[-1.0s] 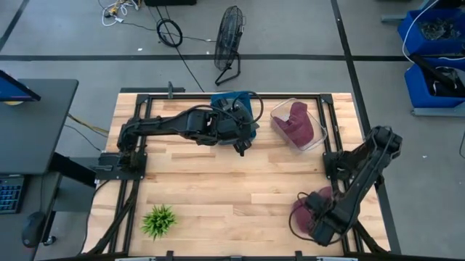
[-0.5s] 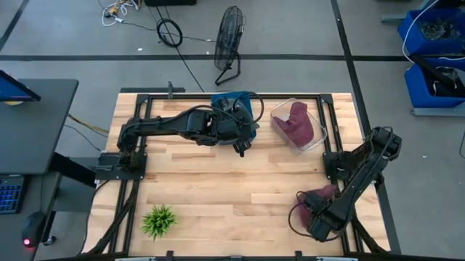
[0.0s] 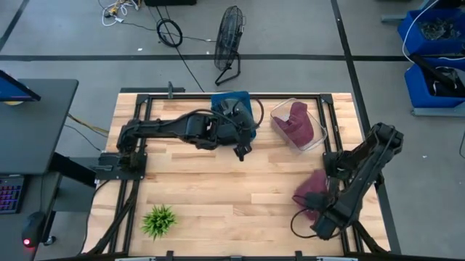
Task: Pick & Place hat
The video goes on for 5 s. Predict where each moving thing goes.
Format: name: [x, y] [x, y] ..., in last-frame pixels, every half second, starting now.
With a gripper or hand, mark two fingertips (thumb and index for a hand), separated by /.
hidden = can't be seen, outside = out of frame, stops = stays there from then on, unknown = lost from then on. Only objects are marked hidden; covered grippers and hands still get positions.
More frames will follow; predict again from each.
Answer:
maroon knit hat: [312, 195] [296, 150] [293, 124] [304, 121] [298, 124] [294, 126] stops
robot's left gripper: [242, 119]/[245, 125] [235, 126]/[239, 132] [224, 116]/[229, 122] [222, 116]/[227, 122] [222, 116]/[227, 122] [222, 116]/[227, 122] [205, 112]/[210, 118] [171, 111]/[176, 117] [193, 144]/[195, 150] [188, 144]/[188, 150] [183, 137]/[182, 143]
robot's right gripper: [322, 201]/[322, 201] [291, 157]/[291, 157] [303, 124]/[303, 124] [316, 124]/[316, 124] [308, 129]/[307, 129] [305, 134]/[304, 132] [305, 128]/[306, 122] [312, 130]/[313, 123] [299, 141]/[300, 135] [300, 148]/[300, 142] [298, 151]/[298, 146]

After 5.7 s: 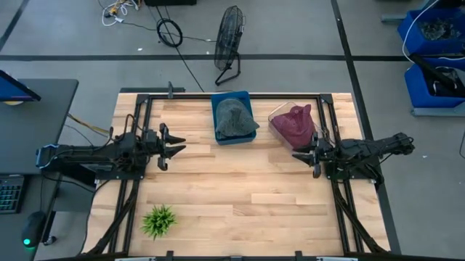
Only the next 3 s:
gloved human hand: outside outside outside outside outside [6, 242]/[10, 227] [14, 237]/[23, 223]

